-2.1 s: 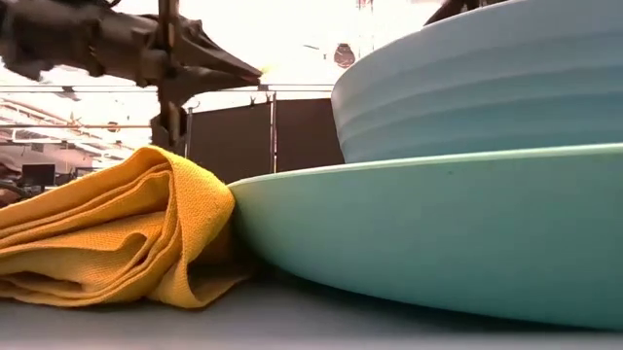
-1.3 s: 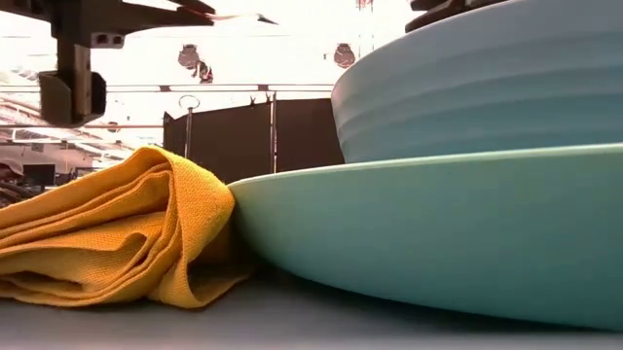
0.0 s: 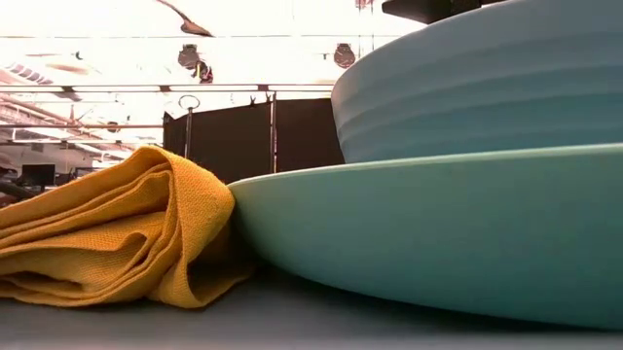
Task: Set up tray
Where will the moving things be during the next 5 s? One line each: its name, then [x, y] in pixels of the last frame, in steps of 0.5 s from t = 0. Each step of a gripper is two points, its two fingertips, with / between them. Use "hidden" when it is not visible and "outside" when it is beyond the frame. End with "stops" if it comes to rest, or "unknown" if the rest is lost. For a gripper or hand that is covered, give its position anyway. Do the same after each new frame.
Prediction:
fork with orange handle: [146, 0] [111, 59] [98, 88] [121, 95] [109, 112] [108, 99] [141, 70] [136, 73] [127, 78] [125, 92] [115, 98]
robot's left gripper: outside outside [1, 8]/[3, 4] [89, 32]/[91, 29] [54, 81]/[56, 77] [63, 61]/[65, 57] [111, 27]/[112, 22] [89, 2]/outside outside outside [98, 3]/[99, 2]

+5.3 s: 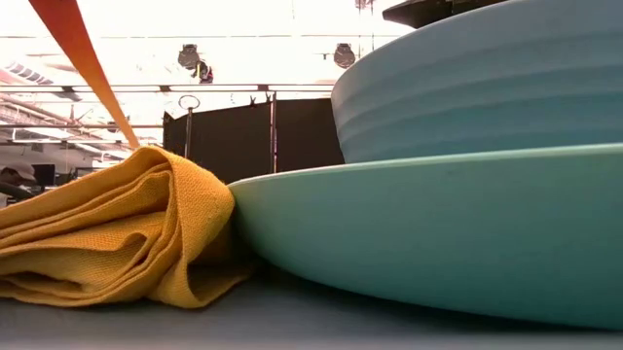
fork with orange handle: [109, 101] [115, 107] [108, 117] [102, 126] [96, 133] [93, 134] [81, 138] [70, 143] hidden hidden hidden
robot's left gripper: outside [101, 10]/[103, 9] [94, 34]/[96, 33] [94, 44]/[100, 41] [75, 51]/[102, 41] [72, 58]/[101, 47] [58, 59]/[106, 44] [11, 66]/[116, 41] [7, 78]/[129, 41] [158, 56]/[179, 6] [202, 16]/[202, 13]

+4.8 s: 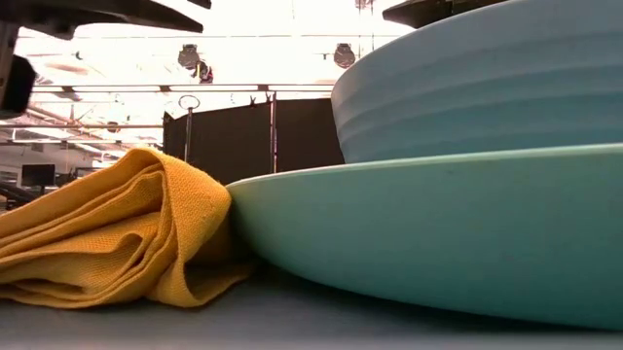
robot's left gripper: [198, 27]/[205, 5] [213, 27]/[214, 24] [235, 73]/[238, 67] [258, 79]/[262, 74] outside outside outside outside outside outside outside
robot's right gripper: [379, 11]/outside [379, 11]/outside [379, 11]/outside [379, 11]/outside [379, 11]/outside [379, 11]/outside [378, 9]/outside outside/[383, 4] outside/[384, 9] [370, 73]/[385, 95] [388, 96]/[406, 112]

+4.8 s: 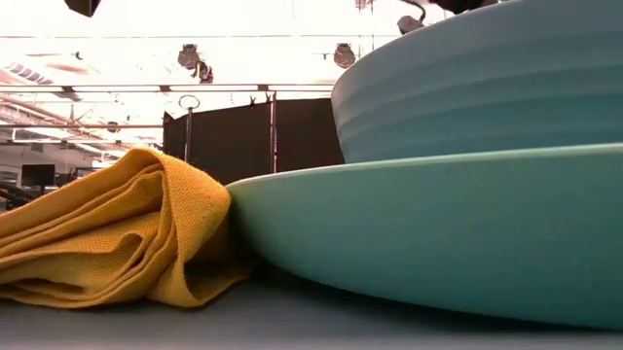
robot's right gripper: [379, 89]/[395, 107] [388, 125]/[409, 138] [374, 167]/[398, 173] [379, 181]/[401, 185] [385, 193]/[407, 196] [384, 203]/[406, 207] [385, 220]/[407, 224] [389, 222]/[405, 224] [399, 224]/[402, 224] [399, 224]/[399, 224] [389, 212]/[389, 212]

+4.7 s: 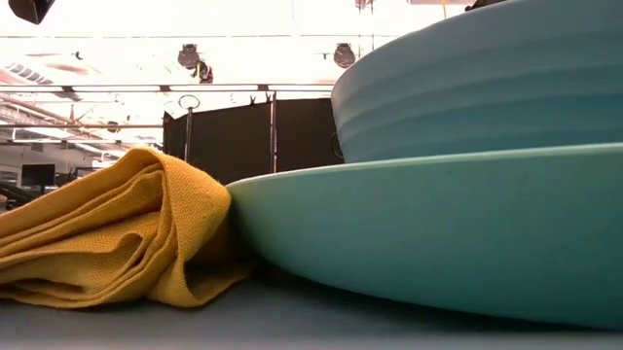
metal spoon: hidden hidden [349, 136] [333, 115] [307, 79] [282, 43] hidden hidden hidden hidden hidden
robot's left gripper: outside outside outside outside [197, 31]/[198, 26] [210, 37]/[212, 33] outside [204, 24]/[215, 4] outside outside outside
robot's right gripper: [395, 220]/[395, 220] [384, 205]/[384, 205] [359, 161]/[359, 161] [323, 109]/[323, 109] [292, 68]/[292, 68] [270, 24]/[270, 24] [281, 60]/[281, 60] outside outside outside outside

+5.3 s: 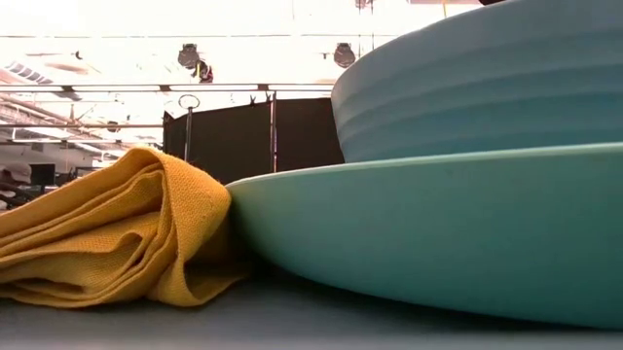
robot's right gripper: outside outside outside outside outside outside outside [328, 20]/[328, 20] outside outside/[314, 15] outside

